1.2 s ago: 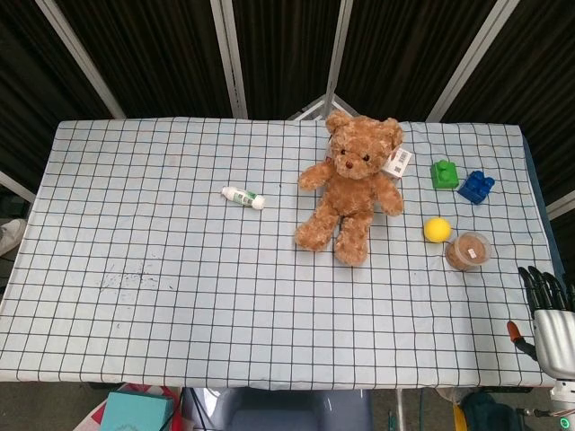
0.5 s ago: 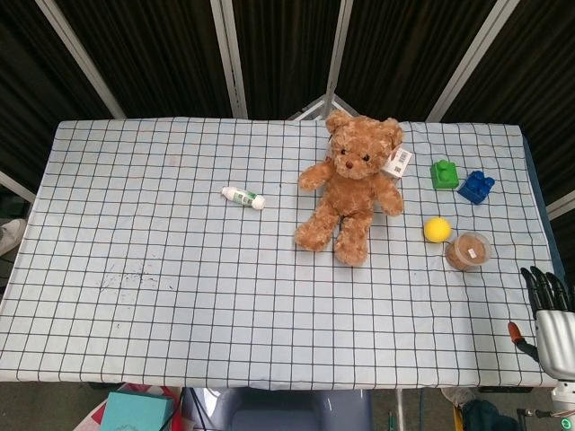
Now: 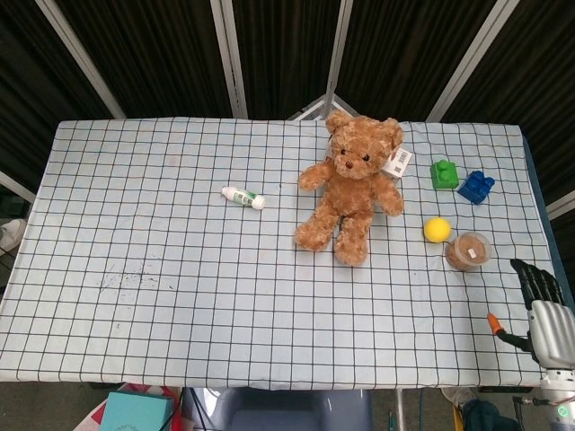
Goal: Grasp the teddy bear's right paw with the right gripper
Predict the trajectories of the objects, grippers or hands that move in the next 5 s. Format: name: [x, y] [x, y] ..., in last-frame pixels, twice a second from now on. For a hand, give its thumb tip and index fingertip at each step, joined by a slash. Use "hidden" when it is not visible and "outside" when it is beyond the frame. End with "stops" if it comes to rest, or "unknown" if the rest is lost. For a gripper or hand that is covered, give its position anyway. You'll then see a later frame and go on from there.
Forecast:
right robot hand: [490, 314]/[512, 261] [440, 249]/[465, 201] [405, 230]/[426, 188] [385, 219]/[401, 186] [383, 210]/[396, 186] [382, 209]/[395, 188] [383, 206]/[395, 190] [383, 206]/[394, 191] [382, 205]/[393, 189] stops

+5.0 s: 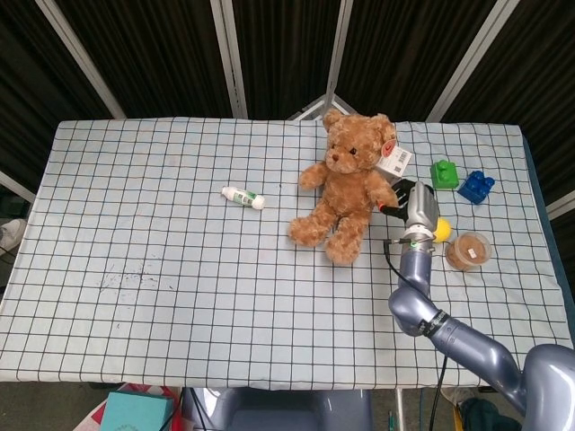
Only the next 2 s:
right robot hand: [378, 204]/[390, 186] [378, 212]/[390, 194] [374, 210]/[386, 192] [378, 210]/[390, 190] [379, 227]/[394, 191]

